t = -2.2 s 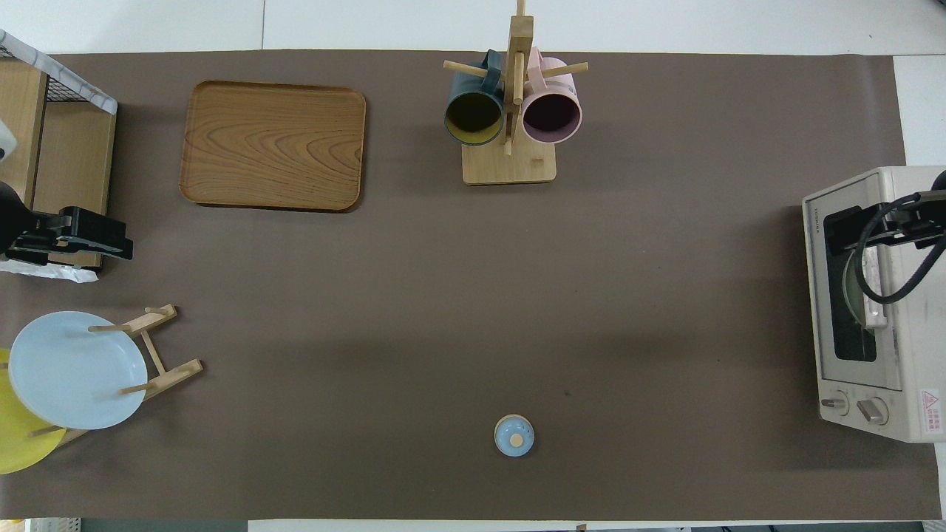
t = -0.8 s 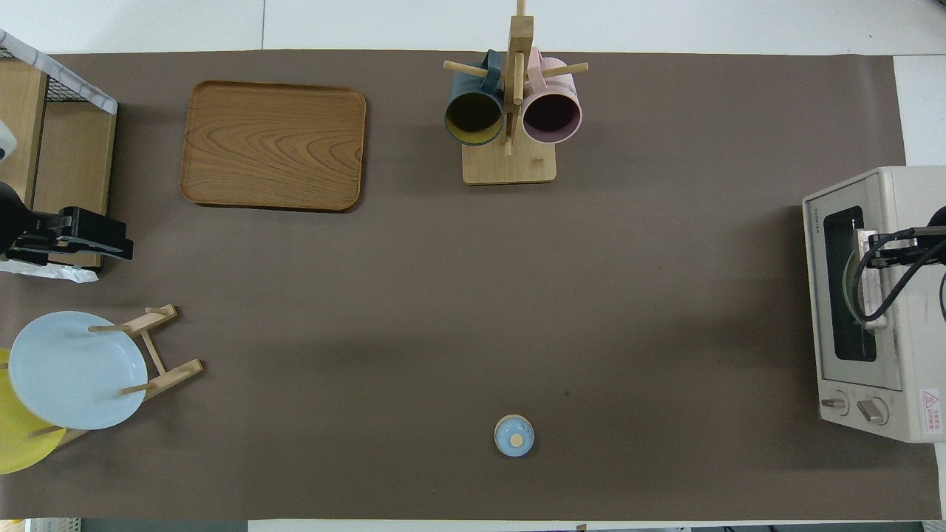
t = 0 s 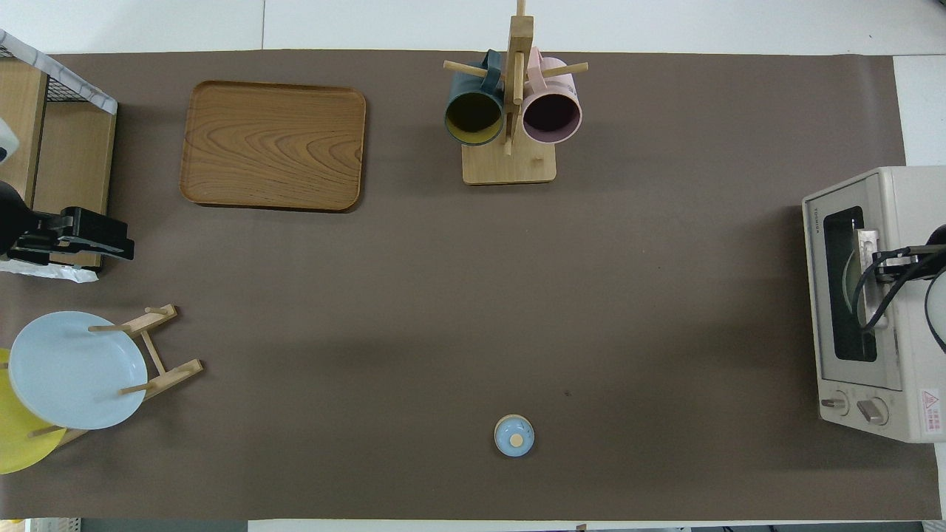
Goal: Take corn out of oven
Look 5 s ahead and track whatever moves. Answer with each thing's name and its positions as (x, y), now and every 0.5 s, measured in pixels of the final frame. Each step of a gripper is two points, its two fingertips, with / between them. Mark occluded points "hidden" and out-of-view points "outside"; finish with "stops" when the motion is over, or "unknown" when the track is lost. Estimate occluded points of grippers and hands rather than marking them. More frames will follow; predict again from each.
toaster oven door: (853, 281) (853, 281) (829, 282) (796, 284) (774, 287) (767, 289) stops
light green plate: (888, 287) (888, 287) hidden hidden hidden hidden hidden hidden (843, 286) stops
robot's right gripper: (879, 275)/(879, 275) (875, 275)/(874, 275) (833, 275)/(833, 275) (763, 273)/(763, 273) (716, 274)/(715, 275) (704, 274)/(704, 274) (689, 264)/(689, 264) (798, 280)/(775, 278) (804, 284)/(782, 283) (803, 289)/(782, 288) (798, 291)/(778, 291)

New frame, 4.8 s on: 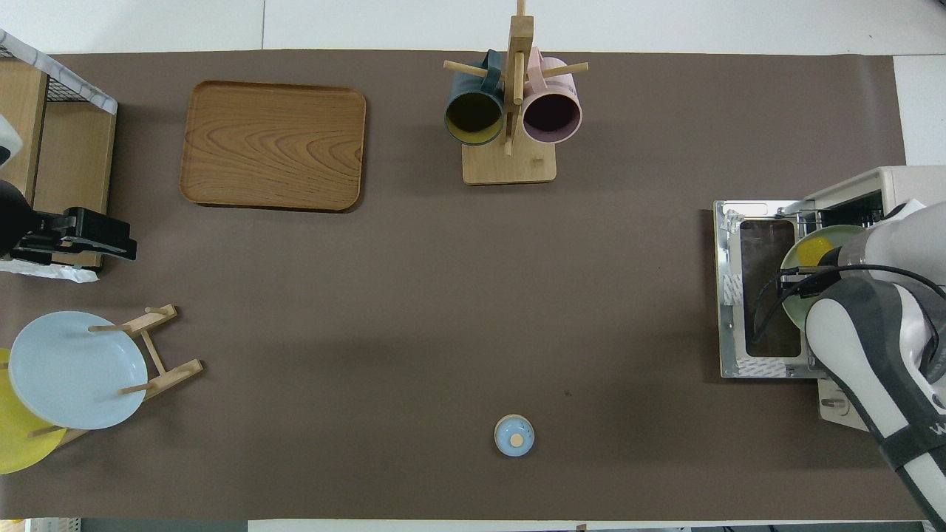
light green plate: (838, 284) (838, 282) (836, 283) (834, 282) (834, 282) (834, 282) (841, 281) (802, 253) (652, 263) (527, 292) (499, 301)
yellow corn cob: (834, 284) (832, 284) (829, 285) (828, 285) (828, 285) (828, 285) (832, 284) hidden (686, 259) (553, 290) (525, 301)
robot's right gripper: (799, 291)/(778, 291) (799, 289)/(778, 289) (791, 288)/(769, 288) (789, 293)/(768, 295) (785, 293)/(766, 297) (781, 298)/(767, 301) (788, 298)/(785, 299) (747, 272)/(746, 272) (604, 285)/(602, 285) (475, 303)/(474, 303) (446, 305)/(436, 305)

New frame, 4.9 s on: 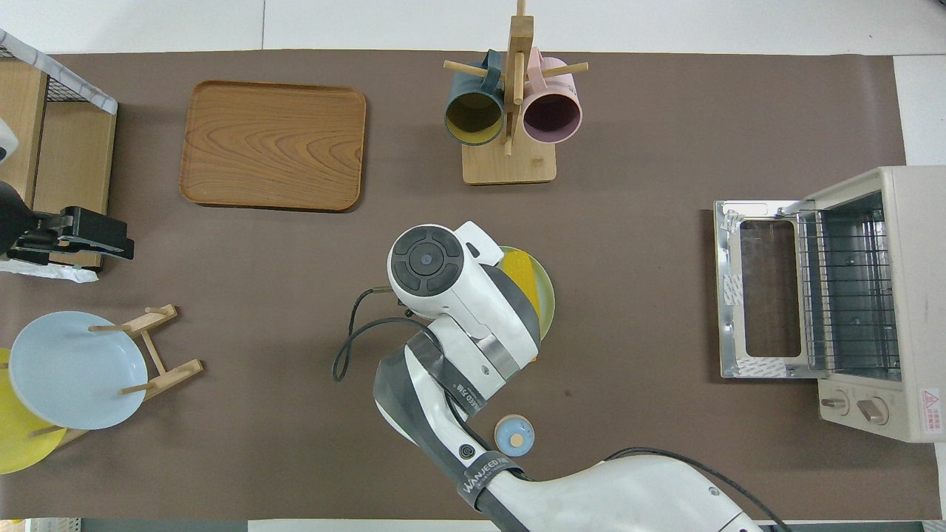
toaster oven door: (766, 290) (766, 290) (766, 290) (766, 290) (766, 290) (766, 290) (769, 289) (784, 286) (792, 285) (766, 290) (766, 290)
yellow corn cob: (525, 301) hidden hidden (489, 303) (490, 303) (491, 303) (491, 303) (457, 278) (352, 196) (275, 146) (262, 137)
robot's left gripper: (123, 248)/(42, 254) (124, 244)/(44, 250) (233, 249)/(159, 254) (407, 283)/(344, 282) (497, 283)/(443, 279) (514, 284)/(462, 277) (515, 297)/(468, 291) (490, 282)/(460, 280) (349, 179)/(316, 183) (288, 136)/(258, 139) (282, 133)/(254, 135)
robot's right gripper: (449, 306)/(444, 306) (470, 298)/(449, 297) (589, 292)/(588, 292) (652, 283)/(651, 283) (691, 277)/(691, 277) (705, 281)/(704, 281) (714, 280)/(713, 280) (792, 266)/(791, 266) (840, 270)/(839, 270) (803, 275)/(802, 275) (819, 275)/(787, 279)

